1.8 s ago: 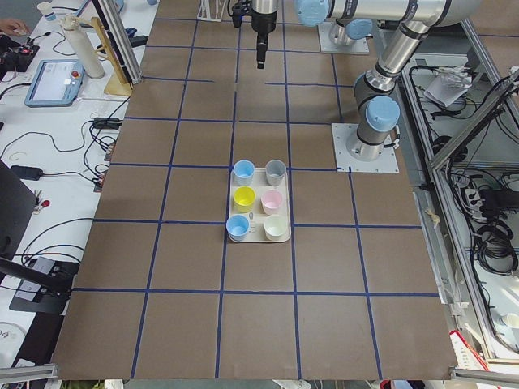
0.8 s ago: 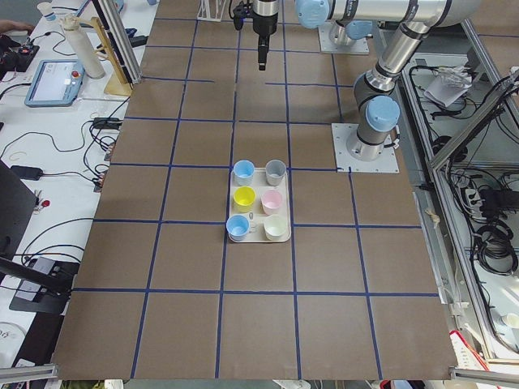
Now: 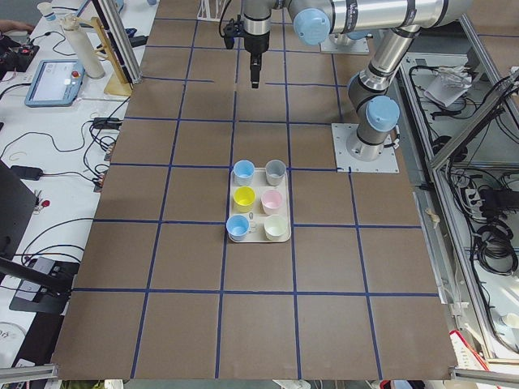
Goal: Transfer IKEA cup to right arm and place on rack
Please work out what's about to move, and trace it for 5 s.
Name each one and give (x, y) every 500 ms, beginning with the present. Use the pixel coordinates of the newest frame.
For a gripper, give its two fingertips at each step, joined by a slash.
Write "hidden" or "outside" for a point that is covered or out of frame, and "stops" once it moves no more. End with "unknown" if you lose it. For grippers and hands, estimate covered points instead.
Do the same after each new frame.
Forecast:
light blue cup: (244, 173) (244, 173) (244, 173) (244, 173) (244, 173) (244, 173) (244, 173) (241, 167) (236, 128) (230, 81) hidden
robot's left gripper: (255, 89)/(256, 72) (243, 122)/(249, 104) (237, 157)/(246, 138) (236, 176)/(244, 160) (238, 181)/(245, 168) (239, 184)/(246, 171) (240, 185)/(245, 175) (239, 178)/(239, 178) (228, 155)/(228, 154) (230, 94)/(230, 93) (238, 43)/(237, 43)

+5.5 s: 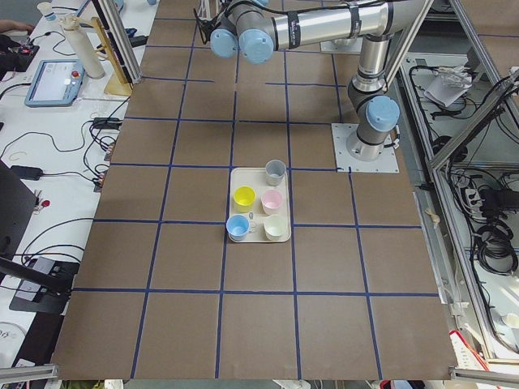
robot's left gripper: (235, 2)/(235, 2) outside (238, 1)/(238, 1) outside outside outside outside outside (248, 0)/outside (250, 10)/outside (250, 22)/(232, 1)
robot's right gripper: outside outside outside outside outside/(238, 0) outside/(239, 0) outside stops

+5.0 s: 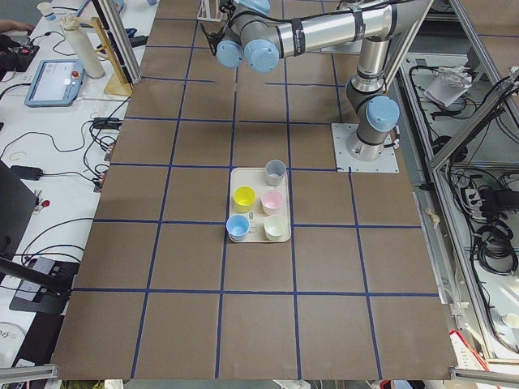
robot's left gripper: (250, 21)/(232, 1) (250, 56)/(238, 33) (244, 79)/(237, 60) (251, 69)/(248, 54) (254, 74)/(252, 59) (255, 70)/(256, 54) stops
robot's right gripper: outside outside/(245, 5) (239, 3)/(238, 6) outside outside outside outside outside outside outside outside

